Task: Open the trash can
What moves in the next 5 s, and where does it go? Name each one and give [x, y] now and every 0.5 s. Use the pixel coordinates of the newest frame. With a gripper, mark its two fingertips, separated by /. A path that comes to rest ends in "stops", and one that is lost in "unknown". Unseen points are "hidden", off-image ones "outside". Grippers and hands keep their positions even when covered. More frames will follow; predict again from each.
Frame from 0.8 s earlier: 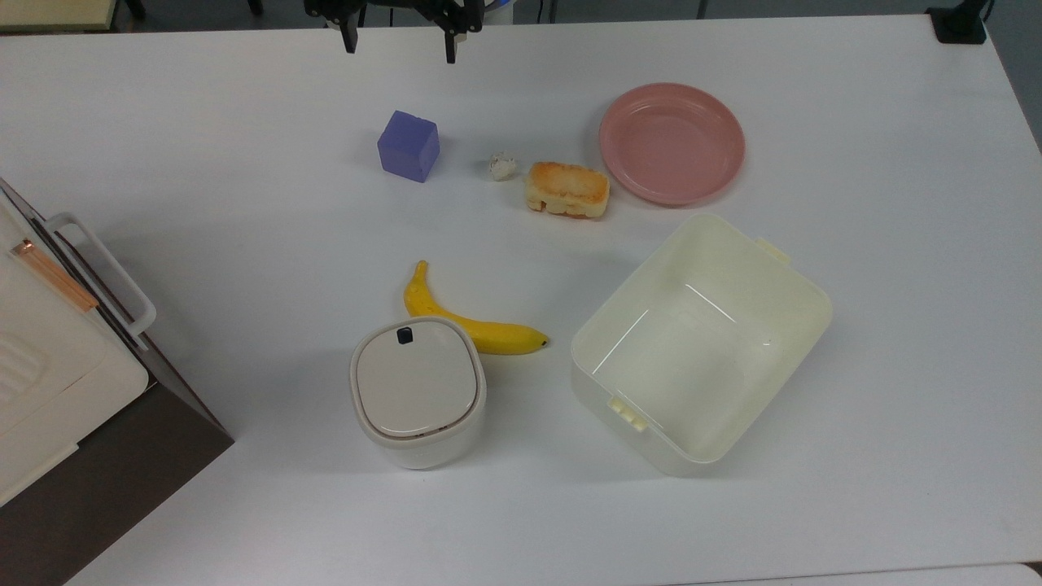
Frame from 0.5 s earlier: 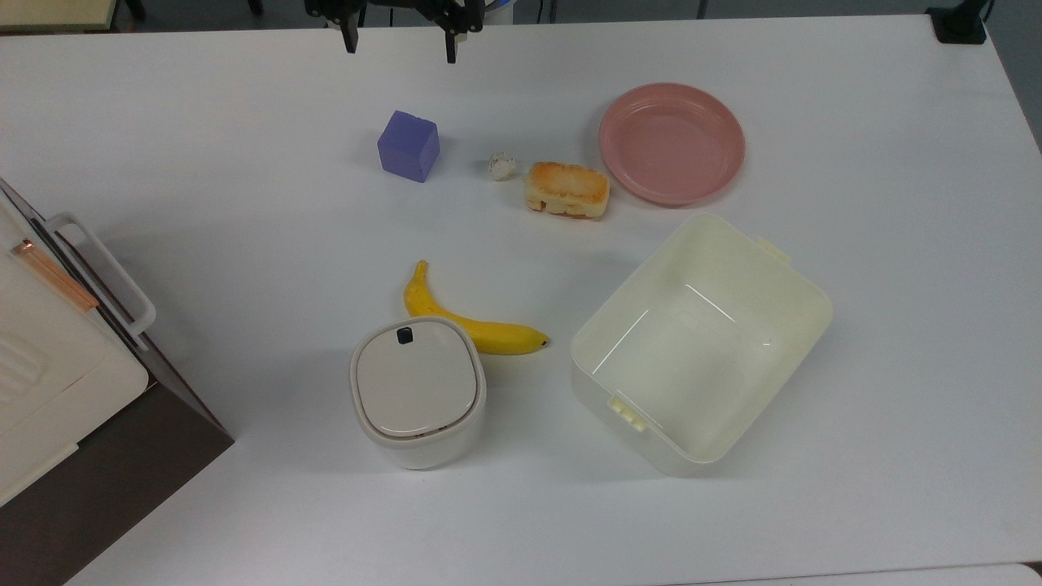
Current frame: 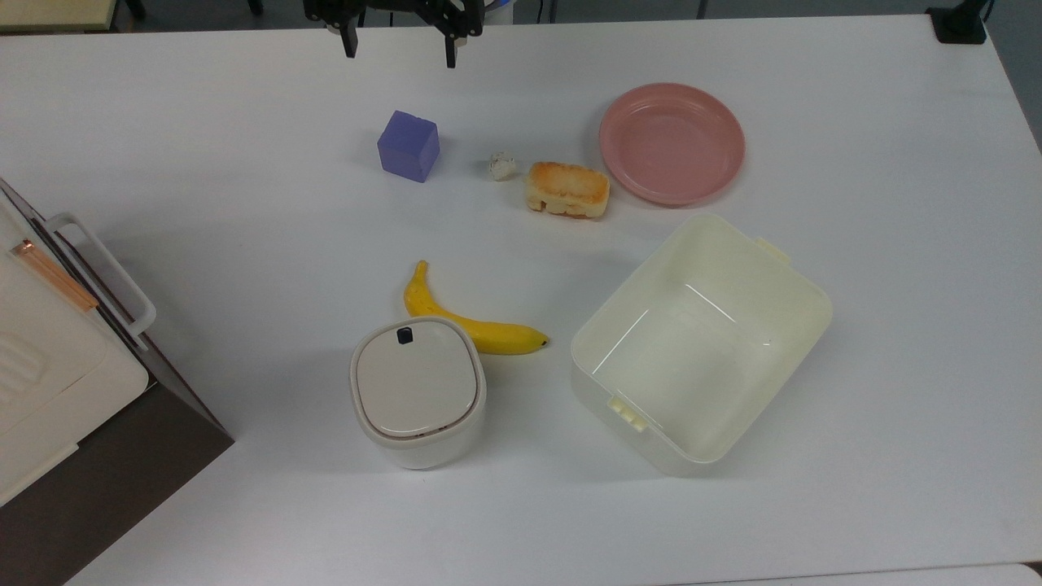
gripper: [357, 54]/[448, 63] [357, 54]/[448, 63] [358, 56]/[448, 64] [360, 59]/[449, 66] [413, 124]/[446, 127] [421, 236]/[421, 236] [406, 287]/[407, 288] [398, 315]/[401, 317] [395, 329]/[397, 331] [383, 331]/[386, 333] [352, 245]/[355, 246]

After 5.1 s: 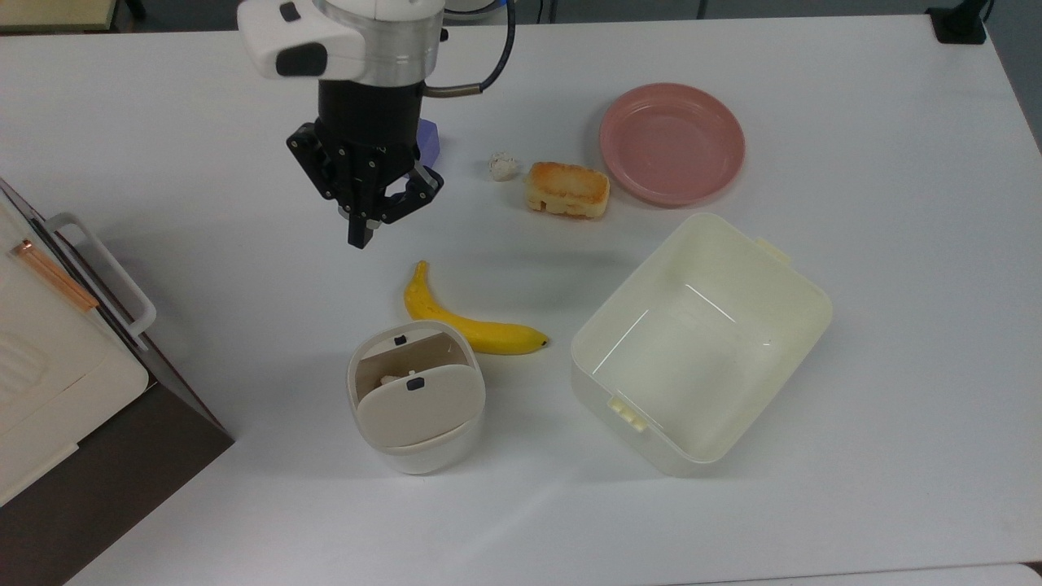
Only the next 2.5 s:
gripper: [356, 241]/[359, 242] [384, 166]/[387, 167] [388, 87]/[401, 88] [355, 69]/[441, 78] [365, 51]/[456, 59] [371, 48]/[462, 55]

